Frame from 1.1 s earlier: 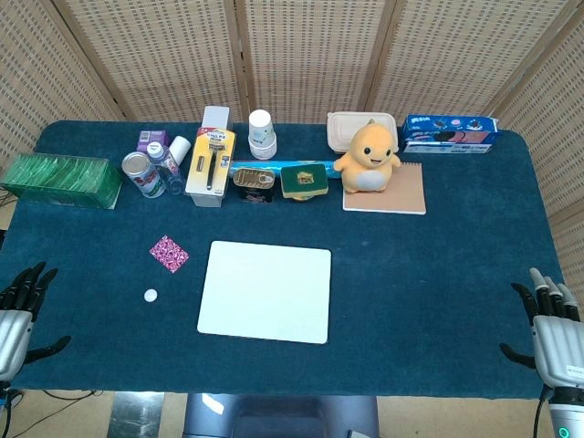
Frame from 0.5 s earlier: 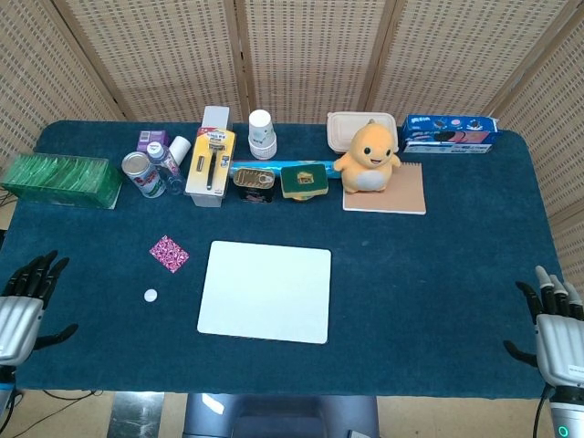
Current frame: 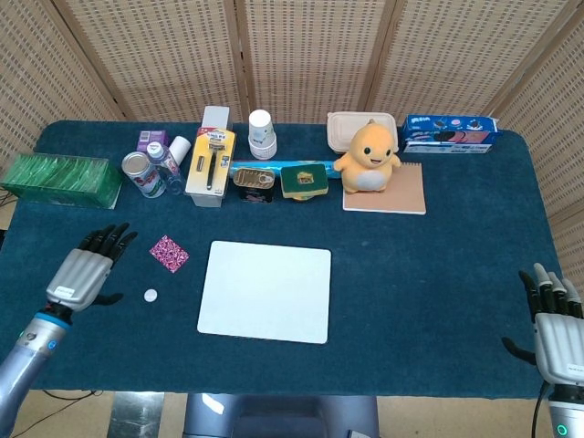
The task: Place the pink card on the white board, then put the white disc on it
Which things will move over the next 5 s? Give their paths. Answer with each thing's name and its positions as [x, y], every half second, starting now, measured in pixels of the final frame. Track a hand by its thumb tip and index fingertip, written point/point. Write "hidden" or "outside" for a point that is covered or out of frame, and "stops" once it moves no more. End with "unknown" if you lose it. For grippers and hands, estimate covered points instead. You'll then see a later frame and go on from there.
pink patterned card: [169, 254] [169, 254] [169, 254] [169, 254] [169, 254] [169, 254] [180, 255] [219, 265] [261, 284] stops
left robot hand: [122, 296]/[137, 234] [154, 275]/[173, 219] [159, 274]/[177, 225] [165, 273]/[179, 235] [166, 272]/[177, 236] [166, 271]/[175, 236] [175, 269]/[185, 234] [213, 280]/[227, 245] [256, 299]/[273, 260] [237, 295]/[261, 243] [189, 301]/[207, 249]

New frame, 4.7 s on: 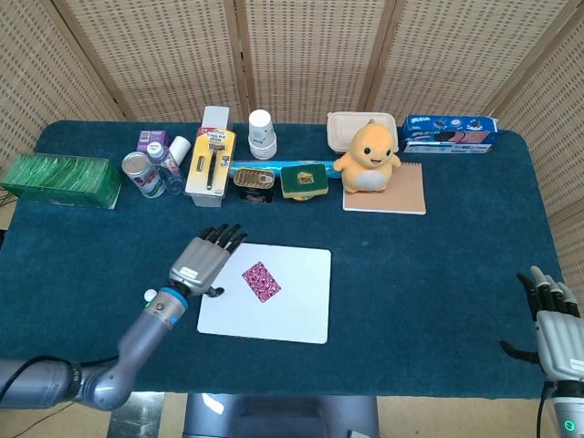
small white disc: [151, 295] [151, 295] [151, 295] [151, 295] [150, 295] [157, 292] [197, 284] [241, 279] [255, 278] stops
left robot hand: [224, 290]/[246, 235] [165, 308]/[181, 258] [157, 308]/[167, 273] [154, 307]/[162, 276] [152, 306]/[157, 278] [157, 302]/[163, 276] [196, 293]/[202, 271] [240, 287]/[246, 270] [255, 289]/[262, 268] [245, 289]/[260, 245] [181, 296]/[192, 234]

